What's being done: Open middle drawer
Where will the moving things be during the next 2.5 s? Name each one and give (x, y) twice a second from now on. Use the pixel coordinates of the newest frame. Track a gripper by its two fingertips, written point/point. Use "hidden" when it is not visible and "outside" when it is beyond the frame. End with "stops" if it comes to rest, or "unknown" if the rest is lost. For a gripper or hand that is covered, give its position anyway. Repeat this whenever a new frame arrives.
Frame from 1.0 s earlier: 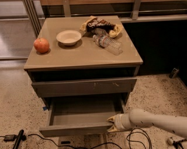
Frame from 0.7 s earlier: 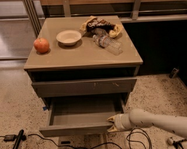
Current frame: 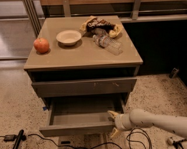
gray wooden drawer: (85, 114) (85, 115) (85, 118) (85, 120) stops
robot gripper: (108, 111)/(111, 137) (109, 118)/(110, 134) (111, 124)/(111, 133) (112, 127)/(112, 137) (112, 127)/(112, 137) (113, 127)/(113, 140)

